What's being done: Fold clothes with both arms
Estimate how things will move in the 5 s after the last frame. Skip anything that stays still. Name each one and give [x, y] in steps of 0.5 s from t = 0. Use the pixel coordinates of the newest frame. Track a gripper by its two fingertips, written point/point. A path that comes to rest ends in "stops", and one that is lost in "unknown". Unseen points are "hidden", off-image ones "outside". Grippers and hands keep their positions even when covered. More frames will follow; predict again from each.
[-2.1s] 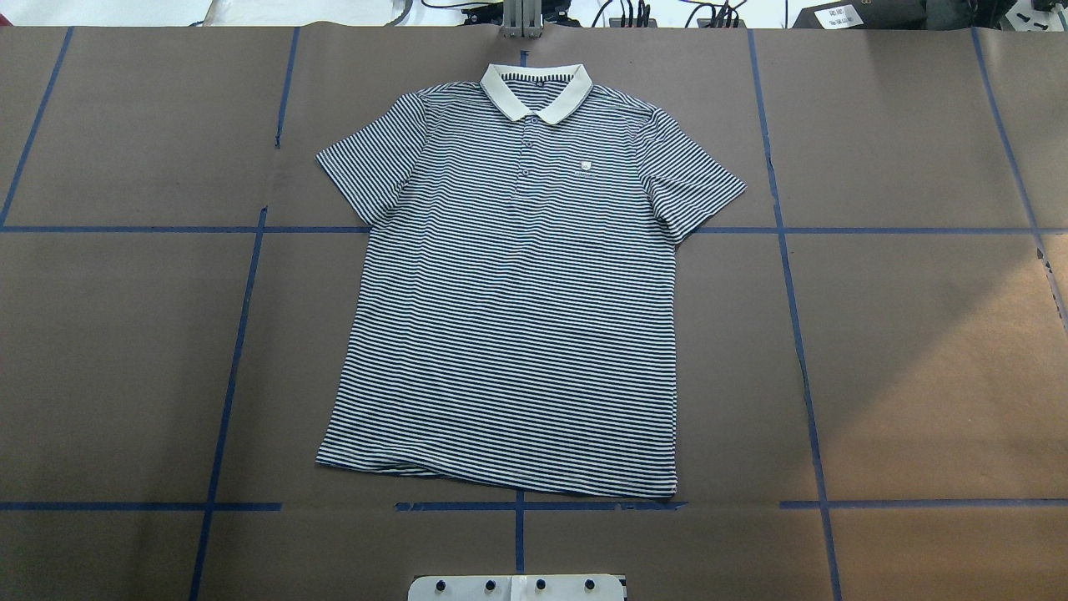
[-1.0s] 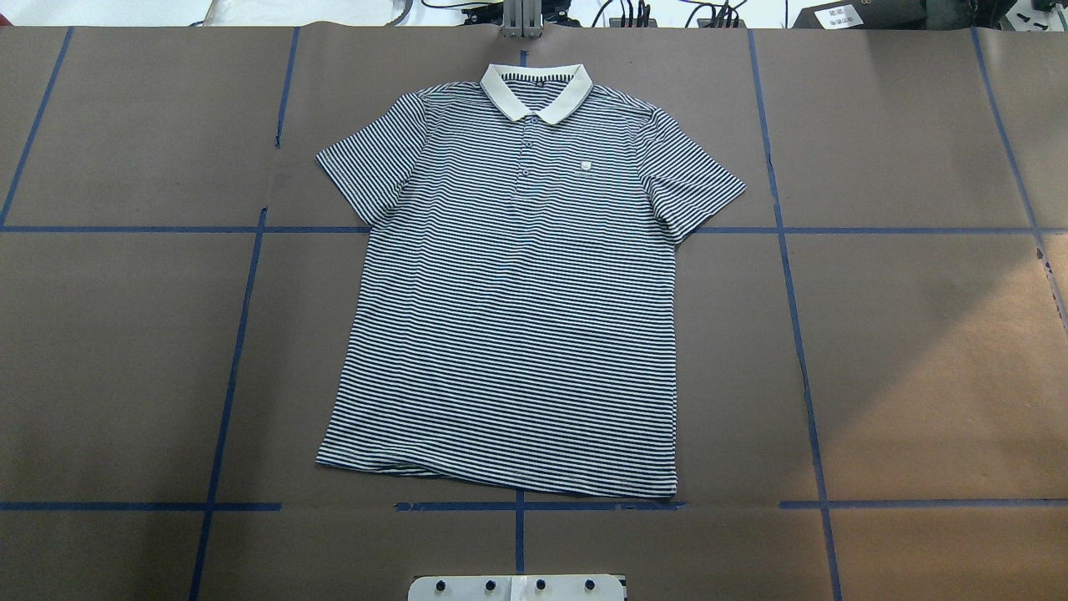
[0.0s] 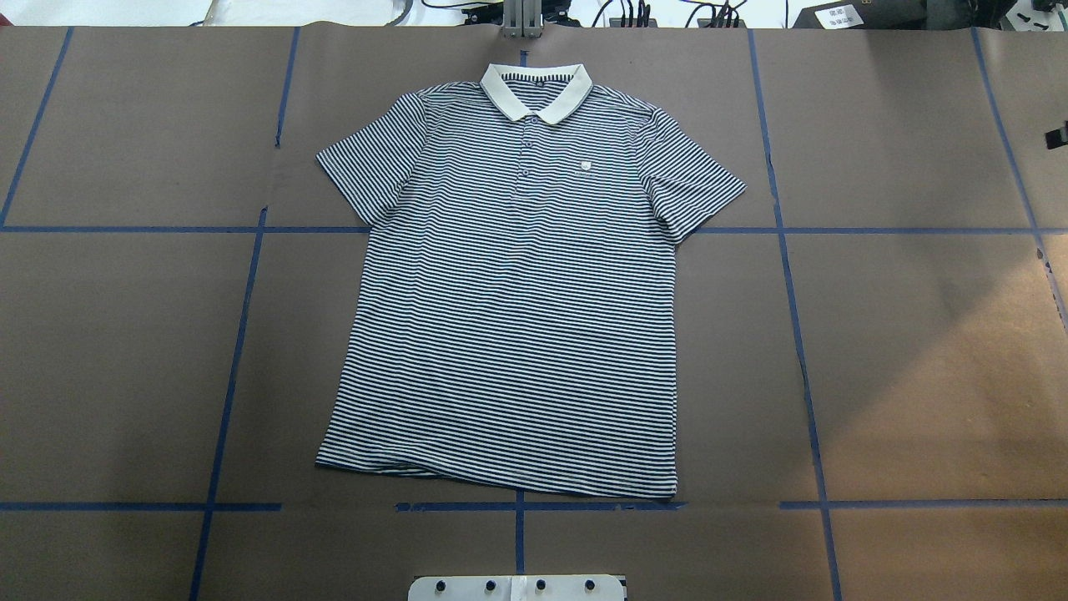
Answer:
robot's right gripper: [1045, 142]/outside [851, 106]/[908, 113] [745, 126]/[784, 136] [720, 154]/[753, 164] [714, 168]/[746, 176] [714, 171]/[747, 180] [716, 175]/[748, 184] [717, 177]/[747, 185] [727, 180]/[729, 180] [702, 165]/[704, 166] [621, 156]/[622, 157]

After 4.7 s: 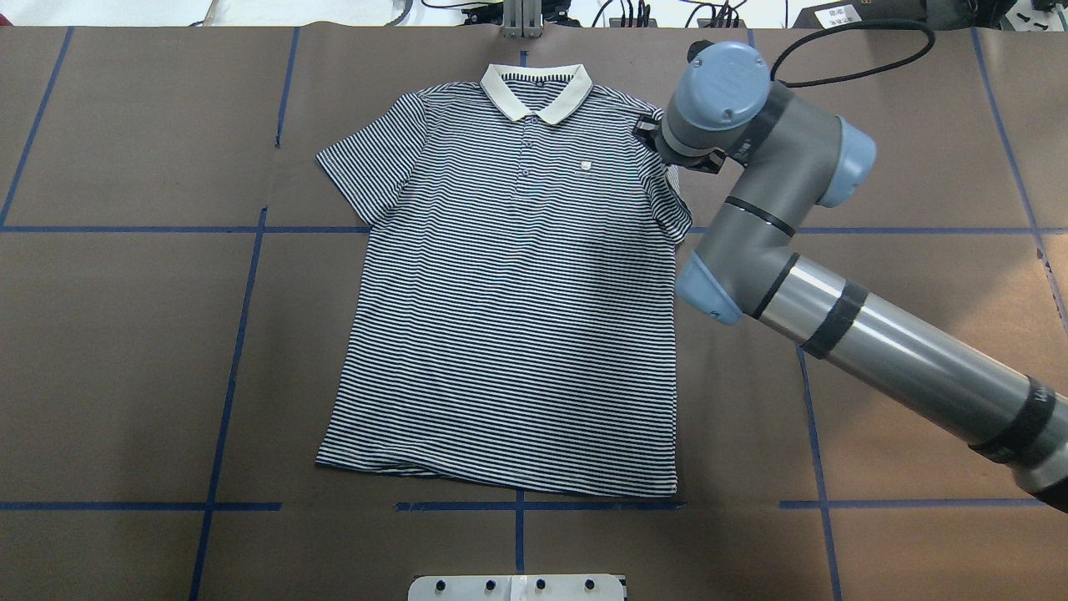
robot's left gripper: outside outside outside [30, 38]/[76, 81] [224, 98]/[273, 123] [287, 112]/[320, 116] [313, 130]/[340, 131] [312, 138]/[339, 139] [317, 146]/[342, 147] [320, 151]/[344, 153] [329, 151]/[339, 151]
robot's right gripper: [668, 160]/[669, 160] [600, 156]/[601, 157] [572, 161]/[589, 171] [584, 129]/[639, 150] [696, 113]/[756, 123] [770, 119]/[829, 127] [777, 121]/[835, 129] stops

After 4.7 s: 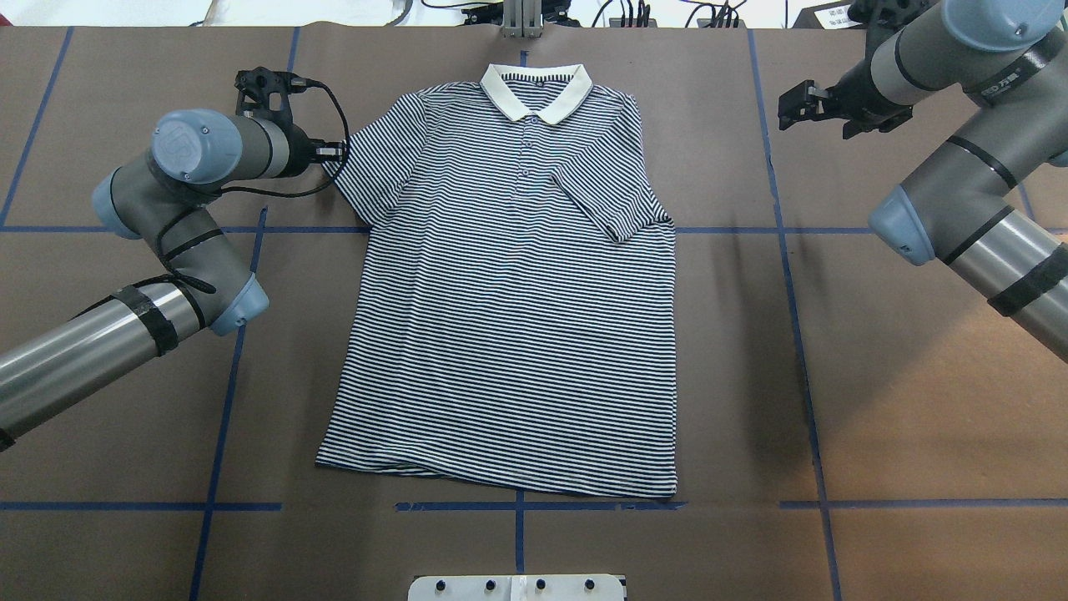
robot's left gripper: [322, 152]/[343, 153] [337, 149]/[338, 149] [386, 148]/[387, 148] [467, 173]/[467, 173] [477, 179]/[486, 179] [455, 175]/[507, 183] [404, 205]/[460, 217] [337, 270]/[394, 284] [291, 359]/[349, 363] [306, 425]/[340, 422] [309, 436]/[340, 435]
robot's right gripper: [782, 126]/[841, 133] [783, 126]/[841, 134] [783, 126]/[841, 134] [782, 126]/[840, 134] [779, 124]/[837, 133] [756, 128]/[814, 142] [708, 232]/[766, 251] [689, 375]/[748, 396] [678, 433]/[736, 457] stops

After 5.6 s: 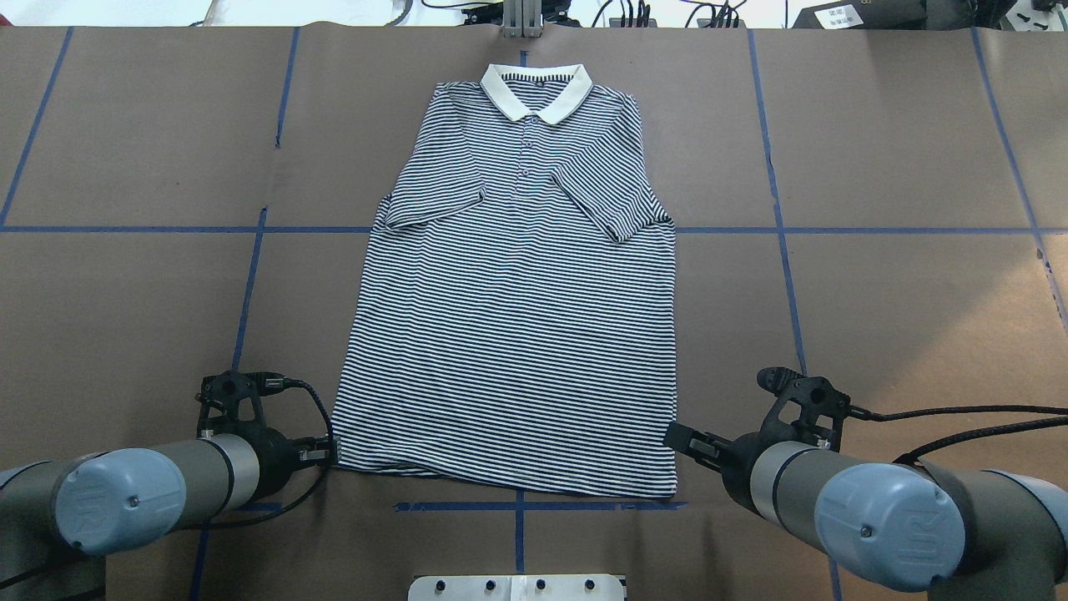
robot's left gripper: [315, 442]/[340, 441] [321, 443]/[336, 442] [321, 444]/[335, 444] [319, 445]/[336, 444] [318, 446]/[335, 445] [327, 449]/[332, 448] [334, 448]/[335, 448] [341, 446]/[342, 446] [349, 445]/[350, 445] stops
robot's right gripper: [676, 437]/[737, 462] [678, 437]/[738, 462] [679, 437]/[739, 463] [680, 437]/[740, 463] [680, 437]/[740, 463] [680, 438]/[740, 463] [679, 438]/[739, 463] [676, 440]/[732, 463] [655, 444]/[702, 462] [653, 459]/[692, 473] [648, 473]/[673, 483]

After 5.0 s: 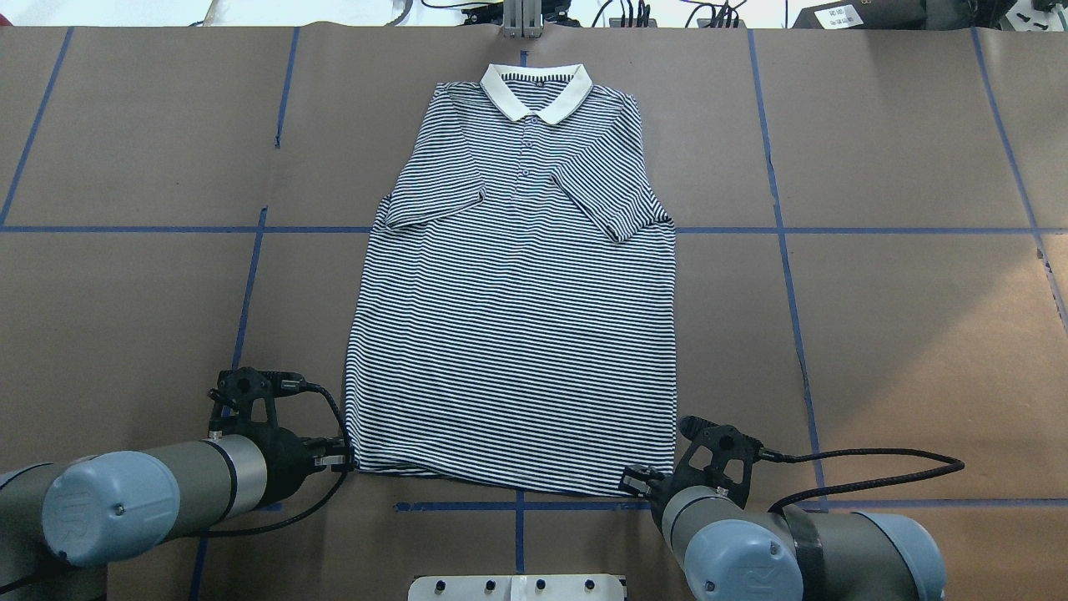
striped polo shirt: [519, 292] [520, 293] [527, 308] [539, 334] [539, 310] [538, 285] [537, 259] stops
robot's left gripper: [349, 441]/[350, 441] [351, 441]/[351, 441] [358, 439]/[359, 439] [327, 452]/[328, 453] [353, 342]/[354, 342] [373, 210]/[374, 210] [391, 145]/[392, 145] [394, 134]/[395, 134] [383, 141]/[384, 141] [351, 146]/[396, 163] [336, 171]/[390, 193]
robot's right gripper: [648, 473]/[673, 483] [660, 479]/[662, 480] [673, 484]/[675, 485] [718, 510]/[720, 511] [716, 435]/[718, 436] [732, 289]/[733, 289] [695, 188]/[696, 188] [692, 163]/[693, 164] [692, 170]/[702, 174] [683, 155]/[731, 166] [711, 146]/[773, 151]

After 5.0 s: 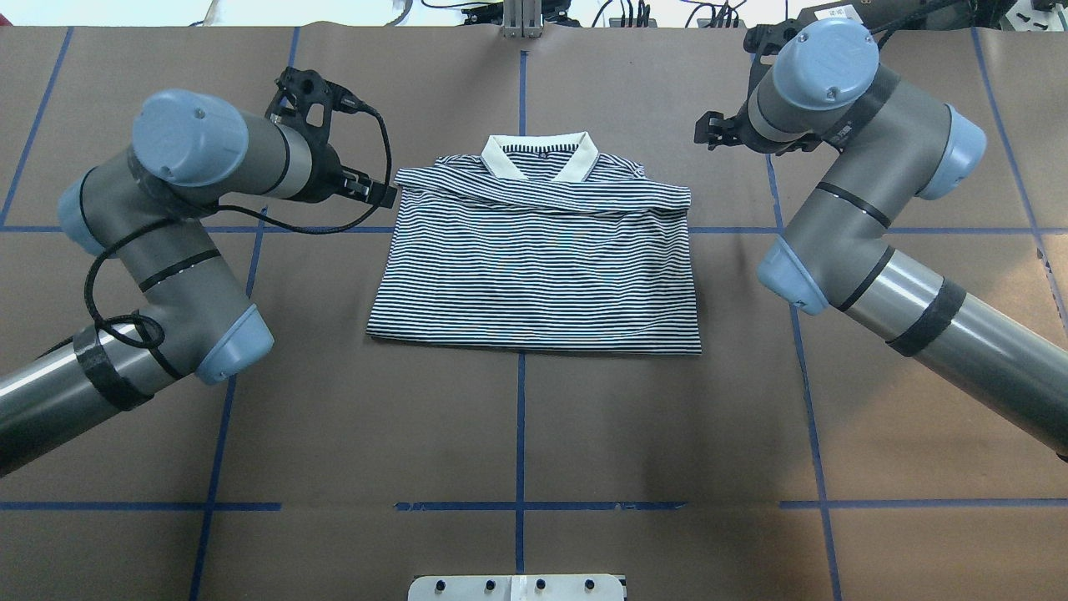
striped polo shirt: [537, 254] [537, 254] [537, 254] [537, 254] [538, 253] [525, 248] [481, 226] [449, 197] [431, 187] stops
robot's left gripper: [336, 173]/[390, 195] [332, 260]/[383, 271] [359, 304]/[384, 307] [367, 320]/[391, 323] [381, 328]/[382, 328] [354, 279]/[355, 280] [310, 159]/[311, 160] [315, 76]/[316, 77] [289, 65]/[315, 78] [284, 63]/[335, 88] [284, 66]/[335, 91]
robot's right gripper: [712, 145]/[774, 150] [724, 141]/[786, 145] [724, 140]/[786, 145] [725, 141]/[787, 145] [725, 141]/[787, 146] [726, 142]/[788, 146] [726, 142]/[788, 147] [725, 142]/[787, 147] [690, 147]/[748, 165] [593, 156]/[629, 180] [547, 202]/[577, 227]

